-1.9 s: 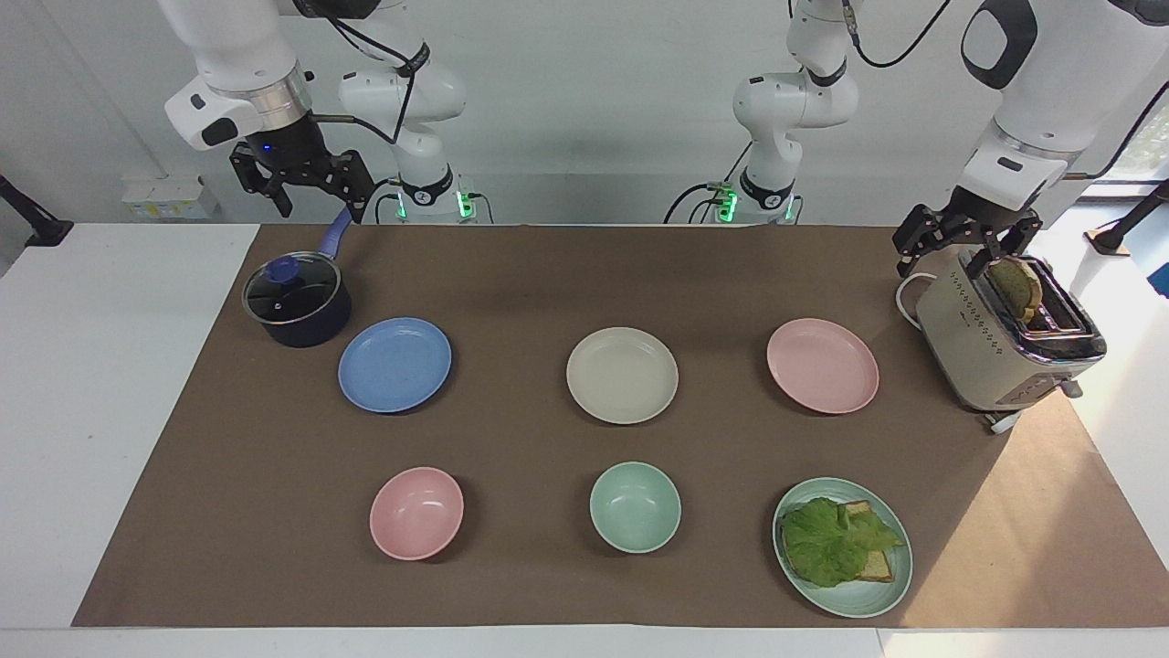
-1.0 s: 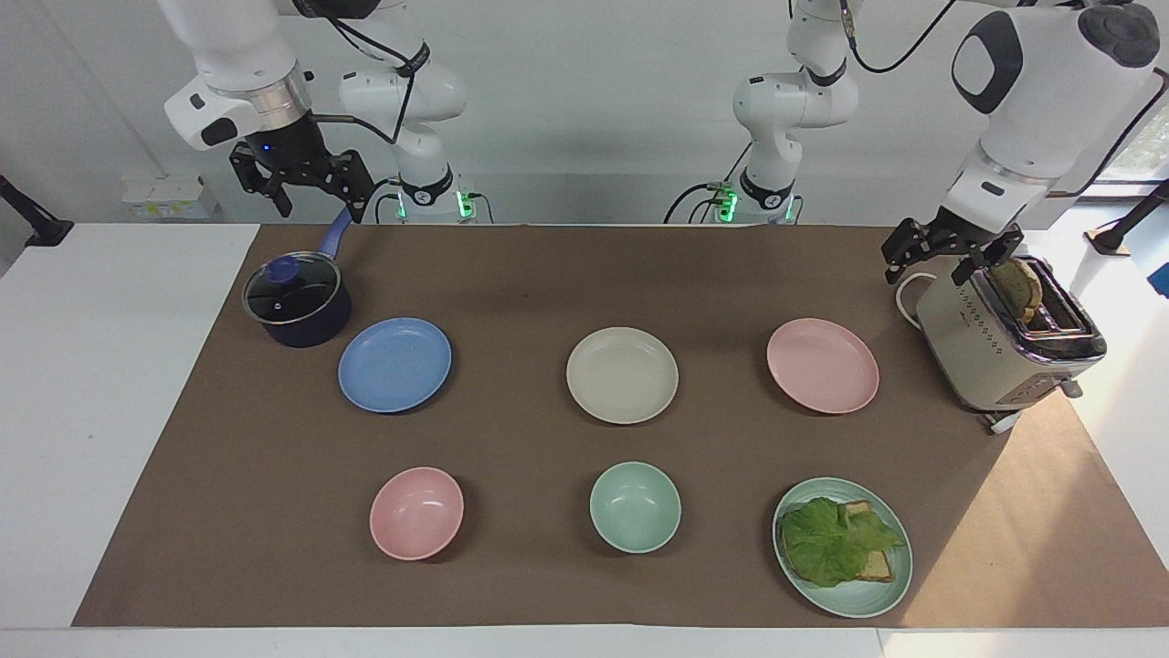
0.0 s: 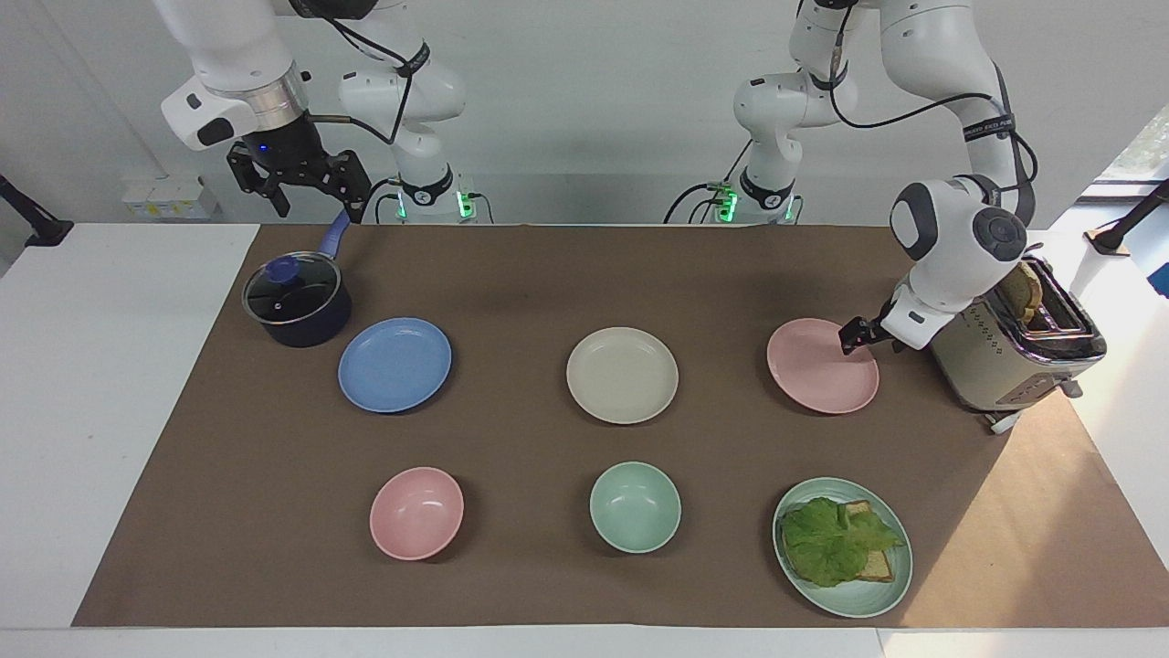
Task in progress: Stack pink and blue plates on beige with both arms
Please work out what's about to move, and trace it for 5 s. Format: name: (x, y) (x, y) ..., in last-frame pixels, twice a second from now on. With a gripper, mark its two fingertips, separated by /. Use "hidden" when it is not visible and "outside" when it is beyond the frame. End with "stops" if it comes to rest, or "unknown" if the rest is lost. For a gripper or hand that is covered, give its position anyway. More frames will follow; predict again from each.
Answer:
pink plate: (822, 366) (822, 366) (819, 364) (805, 355) (765, 339) (653, 355) (624, 367) stops
robot's left gripper: (849, 350)/(896, 347) (851, 356)/(891, 353) (857, 356)/(872, 354) (856, 341)/(858, 341) (816, 322)/(818, 322) (701, 336)/(703, 336) (668, 347)/(671, 346) (684, 360)/(721, 350) (802, 362)/(853, 354) (878, 313)/(938, 313) (887, 295)/(950, 294)

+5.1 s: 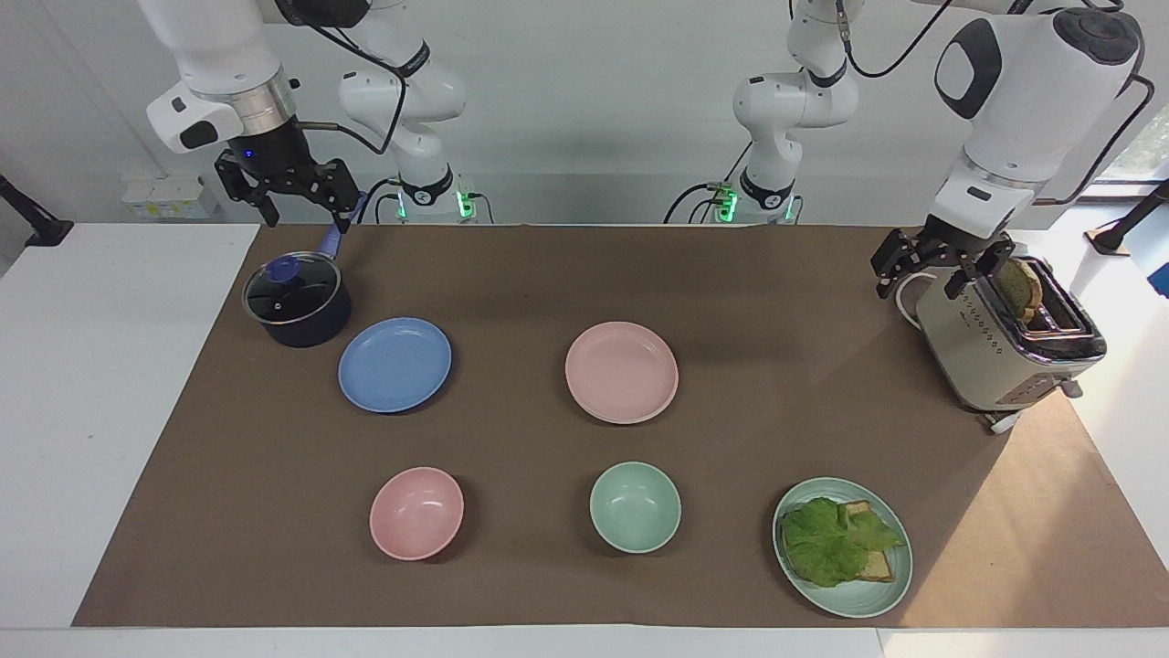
blue plate: (395, 364) (395, 364) (395, 364) (395, 364) (395, 364) (395, 364) (402, 377) (440, 375) (514, 367) (568, 364) (603, 365)
robot's right gripper: (277, 222)/(343, 228) (283, 277)/(343, 284) (293, 329)/(347, 334) (306, 348)/(353, 353) (331, 363)/(358, 366) (335, 364)/(358, 366) (350, 367)/(352, 367) (366, 362)/(368, 362) (444, 351)/(446, 351) (522, 343)/(524, 343) (549, 347)/(550, 347)

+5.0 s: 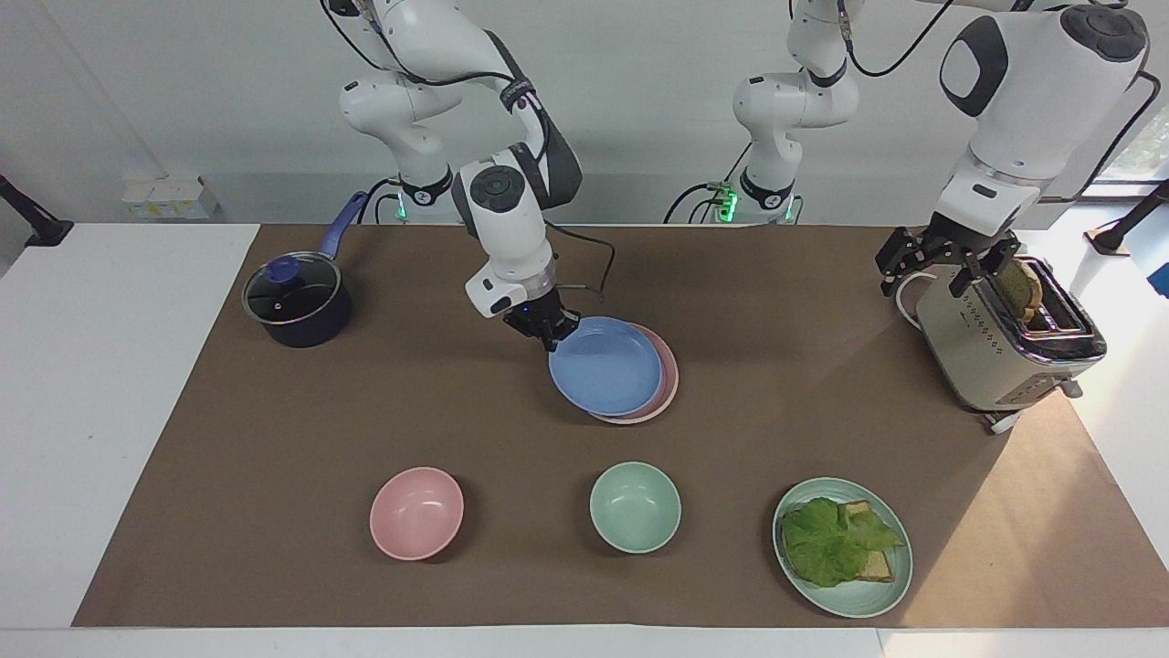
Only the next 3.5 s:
robot's right gripper: (550, 348)/(551, 348) (569, 351)/(571, 351) (569, 348)/(573, 349) (544, 341)/(584, 347) (407, 327)/(461, 340) (294, 271)/(353, 282) (276, 240)/(339, 249) (261, 231)/(326, 239)

